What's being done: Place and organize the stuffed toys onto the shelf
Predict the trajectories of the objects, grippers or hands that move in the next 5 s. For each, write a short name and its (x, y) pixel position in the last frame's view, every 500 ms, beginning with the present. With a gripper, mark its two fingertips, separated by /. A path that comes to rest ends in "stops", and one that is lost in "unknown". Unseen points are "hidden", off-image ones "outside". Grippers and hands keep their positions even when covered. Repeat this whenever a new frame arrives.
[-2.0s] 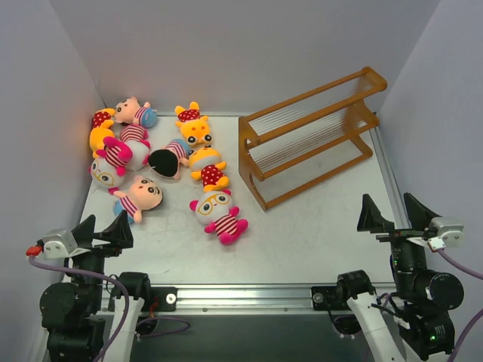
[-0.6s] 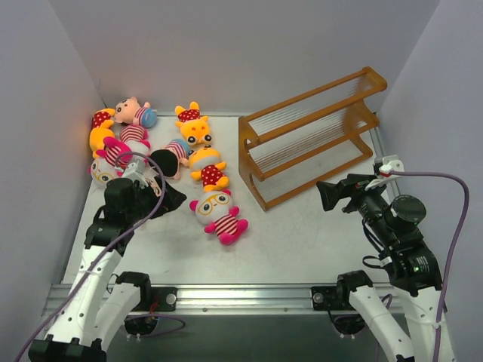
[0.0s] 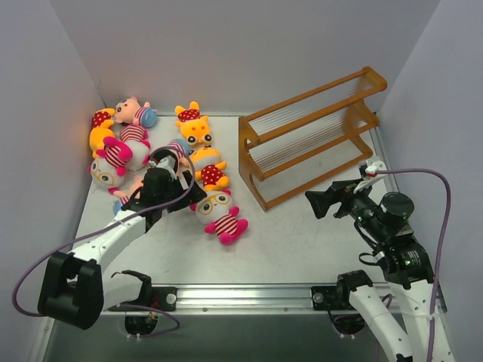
white and pink panda plush: (219, 216) (225, 217) (228, 219) (227, 223) (227, 216) (227, 216) (228, 219) (226, 219) (225, 219) (229, 222) (246, 223)
robot's left gripper: (187, 201)/(206, 194) (197, 205)/(216, 199) (216, 207)/(217, 206) (211, 206)/(211, 206) (210, 202)/(210, 202) (212, 205)/(212, 205) (215, 207)/(215, 207) (209, 208)/(209, 208) (208, 206)/(208, 206) (204, 211)/(211, 205) (176, 185)/(195, 175)
robot's right gripper: (307, 192)/(333, 182) (300, 195)/(325, 185) (294, 201)/(315, 194) (285, 214)/(303, 211) (255, 229)/(272, 219) (234, 233)/(252, 221) (231, 234)/(244, 224) (229, 240)/(243, 228) (229, 246)/(242, 234) (239, 241)/(242, 239) (257, 239)/(260, 237)

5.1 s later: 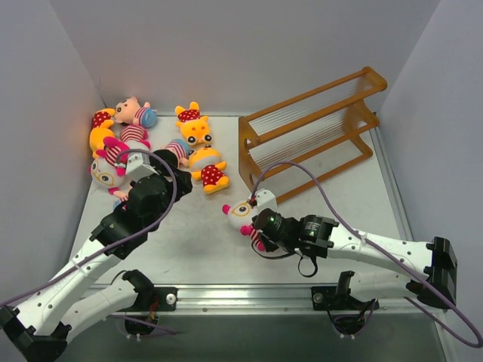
white and pink panda plush: (249, 222) (280, 202) (303, 178) (331, 165) (351, 154) (343, 147) (343, 140) stops
robot's left gripper: (170, 183)/(189, 173) (147, 183)/(170, 175) (142, 179)/(168, 177) (142, 182)/(168, 183) (139, 183)/(166, 183) (141, 184)/(167, 184) (138, 183)/(164, 183) stops
robot's right gripper: (261, 238)/(264, 236) (291, 217)/(294, 217) (305, 194)/(308, 194) (329, 177)/(331, 176) (351, 170)/(354, 169) (353, 164)/(355, 163) (352, 158)/(355, 157) (351, 152)/(354, 151) (351, 154)/(353, 153) (347, 156)/(357, 152) (346, 152)/(367, 143)

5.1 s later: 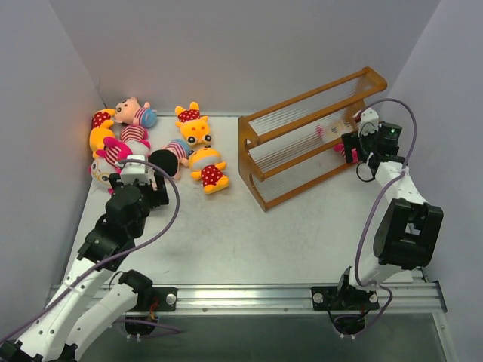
white and pink panda plush: (111, 165) (111, 165) (111, 165) (111, 165) (111, 165) (110, 164) (107, 162) (121, 161) (149, 167) (170, 181) (175, 190)
robot's left gripper: (135, 180)/(162, 180) (138, 181)/(165, 180) (141, 174)/(166, 171) (102, 177)/(120, 160) (90, 185)/(100, 166) (94, 178)/(102, 164) (100, 167)/(100, 167) (101, 148)/(101, 148) (139, 157)/(139, 157) (165, 174)/(165, 174) (173, 184)/(173, 184)
robot's right gripper: (347, 151)/(370, 143) (344, 148)/(375, 148) (347, 148)/(381, 153) (319, 161)/(350, 158) (306, 170)/(335, 160) (299, 172)/(327, 160) (298, 173)/(325, 161) (289, 180)/(314, 164) (247, 210)/(263, 186) (201, 223)/(215, 195) (187, 213)/(202, 187)

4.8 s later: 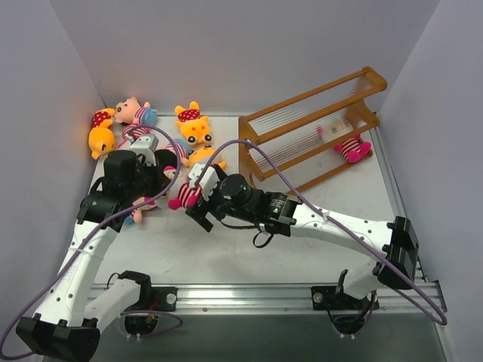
white and pink panda plush: (174, 188) (176, 192) (177, 194) (187, 211) (210, 225) (242, 221) (270, 208) (296, 198) (300, 183) (307, 168) (311, 158)
robot's left gripper: (170, 181)/(170, 181) (174, 184)/(174, 184) (175, 184)/(175, 184) (172, 183)/(177, 184) (151, 170)/(177, 169) (132, 176)/(159, 171) (131, 181)/(158, 176) (134, 186)/(161, 182) (139, 184)/(166, 183) (140, 185)/(168, 186) (140, 186)/(168, 187)
robot's right gripper: (192, 215)/(207, 188) (188, 214)/(201, 192) (192, 213)/(199, 200) (198, 213)/(200, 210) (227, 229)/(229, 225) (261, 222)/(263, 219) (282, 209)/(284, 206) (310, 204)/(312, 202) (312, 189)/(315, 187) (318, 182)/(321, 181) (319, 171)/(322, 170)

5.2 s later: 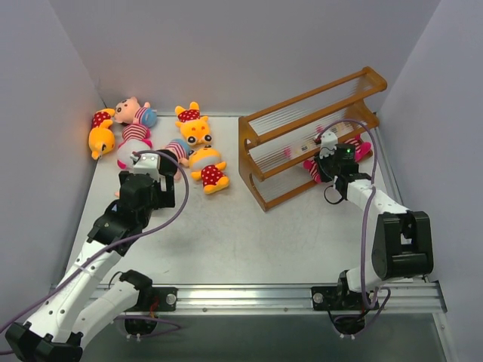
robot's left gripper: (141, 186)/(169, 188) (142, 187)/(170, 188) (142, 187)/(170, 188) (142, 186)/(170, 188) (141, 186)/(169, 187) (141, 186)/(169, 187) (145, 189)/(172, 189) (125, 170)/(150, 162) (105, 156)/(127, 144) (106, 155)/(128, 144) (119, 160)/(141, 151)
robot's right gripper: (319, 170)/(322, 169) (322, 170)/(325, 169) (319, 168)/(326, 166) (313, 170)/(328, 166) (308, 168)/(327, 163) (320, 156)/(346, 154) (341, 138)/(375, 142) (342, 145)/(377, 147) (330, 156)/(364, 153) (323, 157)/(357, 153) (321, 158)/(354, 153)

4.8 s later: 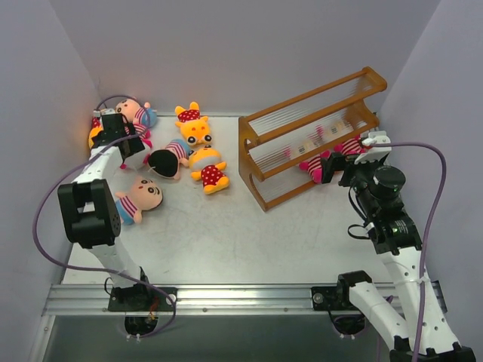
white and pink panda plush: (134, 147) (134, 147) (132, 141) (129, 123) (150, 146) (174, 173) (191, 193) (191, 196) (193, 197) (203, 204) (201, 198)
robot's left gripper: (115, 158)/(136, 148) (122, 160)/(142, 153) (132, 157)/(132, 157) (125, 137)/(125, 137) (152, 169)/(152, 169) (170, 196)/(170, 196) (177, 207)/(177, 207) (182, 212)/(182, 212) (182, 210)/(182, 210) (164, 192)/(185, 196) (162, 191)/(184, 206)
robot's right gripper: (322, 158)/(355, 153) (320, 158)/(352, 154) (317, 160)/(349, 154) (301, 169)/(329, 156) (255, 192)/(276, 166) (211, 214)/(223, 181) (201, 209)/(206, 177) (202, 208)/(202, 183) (205, 198)/(205, 196) (216, 202)/(216, 200) (214, 198)/(214, 196)

